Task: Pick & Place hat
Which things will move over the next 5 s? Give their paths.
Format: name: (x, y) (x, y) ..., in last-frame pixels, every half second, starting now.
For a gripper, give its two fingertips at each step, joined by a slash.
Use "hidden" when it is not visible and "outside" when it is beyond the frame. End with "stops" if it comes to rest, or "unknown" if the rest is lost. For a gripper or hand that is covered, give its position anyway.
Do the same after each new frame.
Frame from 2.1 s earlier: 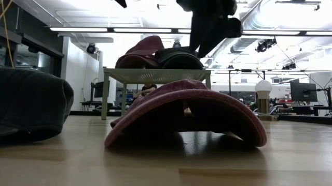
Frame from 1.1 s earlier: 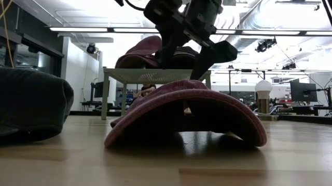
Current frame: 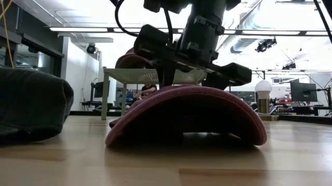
maroon baseball cap: (186, 115) (201, 108) (216, 101) (215, 55) (209, 28) (209, 27) (211, 29) (211, 32) stops
robot's left gripper: (117, 9)/(116, 7) (117, 9)/(116, 6) (118, 9)/(116, 7) (122, 8)/(121, 6) outside (169, 3)/(171, 0) outside (181, 7)/(179, 5) (186, 11)/(183, 9) (186, 15)/(182, 13) (185, 16)/(185, 15)
robot's right gripper: (163, 110)/(195, 118) (174, 113)/(183, 115) (189, 93)/(189, 93) (200, 30)/(200, 30) (203, 7)/(203, 7) (202, 6)/(202, 6) (202, 12)/(202, 12) (201, 18)/(201, 18) stops

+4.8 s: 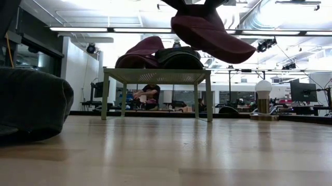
maroon baseball cap: (211, 33) (208, 33) (162, 47) (165, 21) (154, 7) (148, 1) hidden (136, 0) (139, 1) (137, 10) (139, 27)
robot's left gripper: (186, 16)/(184, 15) (183, 18)/(182, 18) (170, 12)/(169, 12) outside outside outside outside outside outside outside (138, 4)/(137, 4)
robot's right gripper: (201, 17)/(201, 17) (201, 17)/(201, 17) (212, 1)/(212, 4) outside outside outside outside (185, 1)/(183, 3) (196, 17)/(195, 18) (196, 18)/(196, 20) (197, 19)/(196, 21)

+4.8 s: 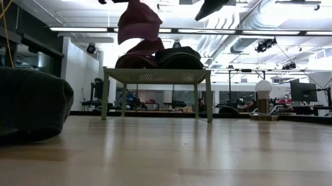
maroon baseball cap: (139, 23) (141, 32) (142, 37) (143, 37) (143, 38) (144, 39) (144, 39) (144, 39) (144, 39) (144, 41) (145, 43)
robot's left gripper: (136, 0)/(136, 0) (141, 13)/(140, 13) (142, 22)/(141, 22) (144, 22)/(143, 22) (144, 23)/(143, 23) (146, 21)/(144, 22) (147, 21)/(146, 21) (149, 18)/(148, 17) (147, 14)/(147, 14) (150, 23)/(150, 23) (151, 37)/(151, 37)
robot's right gripper: (196, 18)/(196, 20) (199, 21)/(199, 23) (199, 21)/(199, 23) (201, 23)/(200, 24) (202, 24)/(202, 26) stops

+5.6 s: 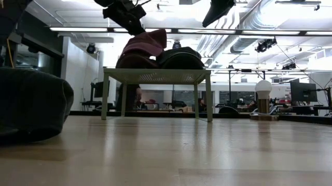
robot's left gripper: (150, 39)/(150, 39) (150, 41)/(150, 41) (151, 37)/(151, 36) (147, 23)/(146, 22) (143, 28)/(141, 26) (133, 26)/(130, 23) (116, 17)/(112, 12) (48, 49)/(42, 44) (26, 65)/(19, 60) (16, 78)/outside (29, 82)/(8, 71)
robot's right gripper: (204, 25)/(204, 27) (204, 25)/(204, 27) (204, 25)/(204, 27) (204, 25)/(204, 27) (206, 26)/(206, 28) (213, 24)/(213, 28) (218, 9)/(217, 14) (239, 26)/(234, 33) (253, 51)/(245, 59) (263, 51)/(254, 60) (256, 48)/(247, 56)

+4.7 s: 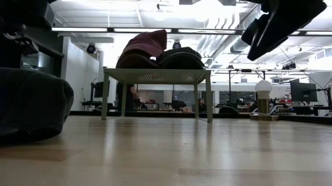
dark green baseball cap: (23, 105) (23, 105) (23, 105) (23, 105) (23, 105) (23, 105) (25, 93) (38, 69) (74, 35) (119, 14) (144, 4)
robot's left gripper: (15, 78)/outside (26, 94)/(7, 83) (32, 92)/(11, 73) (16, 108)/outside (18, 101)/outside (11, 107)/outside outside (39, 46)/(39, 46) outside outside outside
robot's right gripper: (260, 50)/(251, 59) (257, 48)/(248, 56) (257, 48)/(248, 56) (255, 48)/(247, 56) (255, 48)/(246, 56) (261, 45)/(252, 54) (261, 45)/(252, 53) (255, 45)/(249, 54) outside outside outside

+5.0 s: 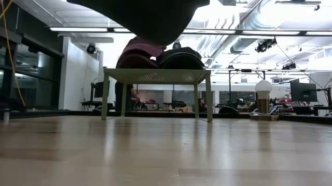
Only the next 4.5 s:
dark green baseball cap: (144, 4) (152, 13) (160, 18) (163, 21) (162, 25) (163, 28) (165, 35) (182, 16) (195, 3) (197, 9)
robot's left gripper: outside outside outside outside outside outside outside outside outside (161, 16)/(168, 15)

